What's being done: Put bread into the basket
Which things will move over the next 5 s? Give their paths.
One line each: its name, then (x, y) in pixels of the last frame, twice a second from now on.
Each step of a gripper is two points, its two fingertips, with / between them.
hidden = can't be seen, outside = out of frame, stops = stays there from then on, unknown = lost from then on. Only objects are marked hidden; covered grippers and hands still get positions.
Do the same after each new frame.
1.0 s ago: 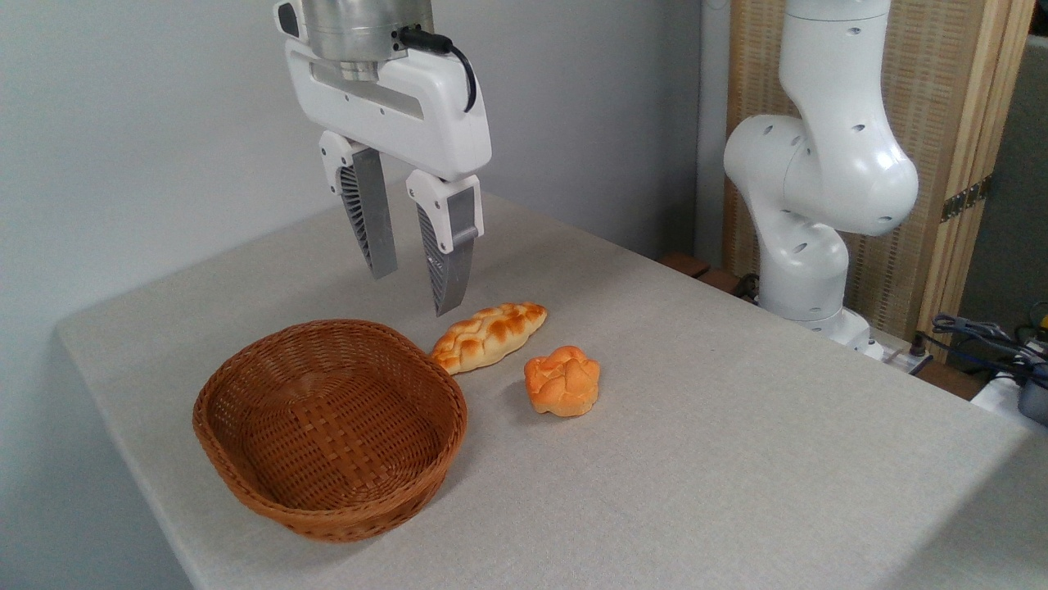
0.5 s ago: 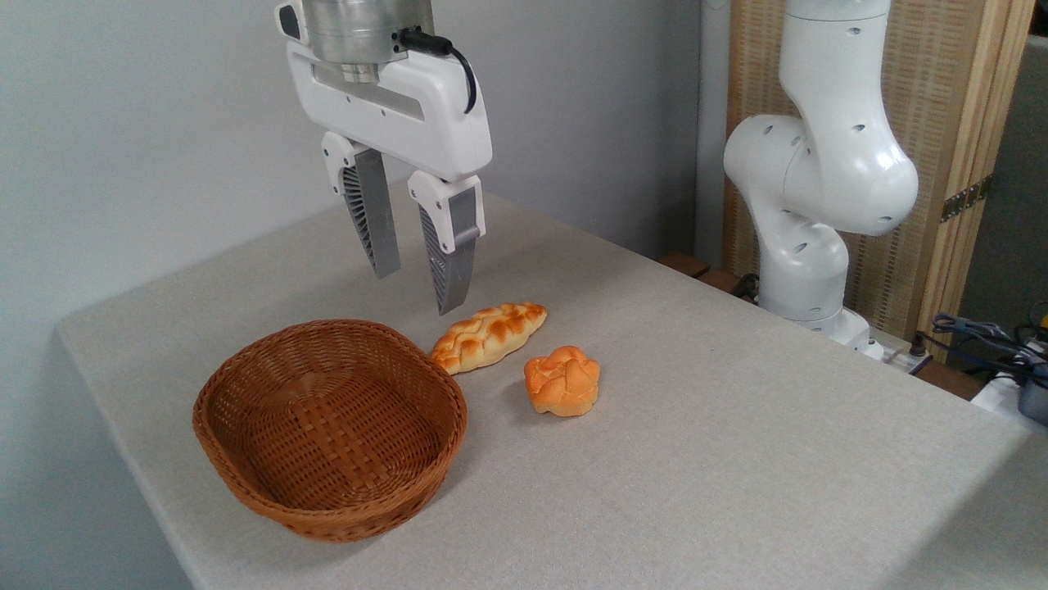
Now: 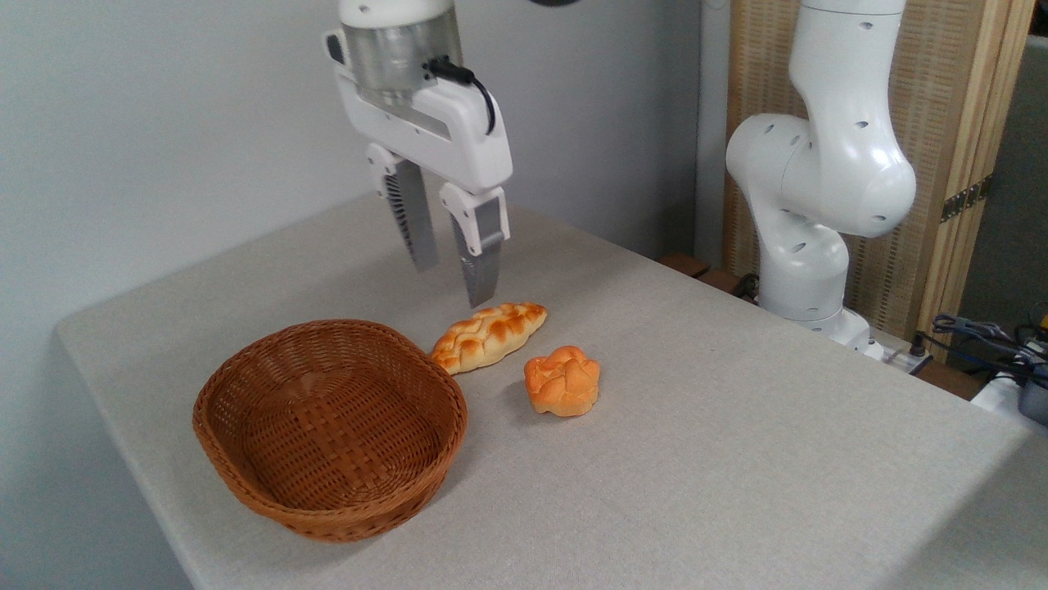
long braided bread loaf: (488, 336) (488, 336) (483, 329) (485, 334) (495, 329) (414, 269) (323, 334) (295, 408) stops
robot gripper: (426, 267)/(483, 302) (469, 299)/(508, 332) (475, 319)/(510, 351) (480, 329)/(504, 351) (490, 318)/(504, 333) (414, 256)/(429, 267) (329, 320)/(338, 335) (288, 336)/(308, 377) (341, 285)/(373, 329) (378, 267)/(429, 308) (387, 268)/(440, 308)

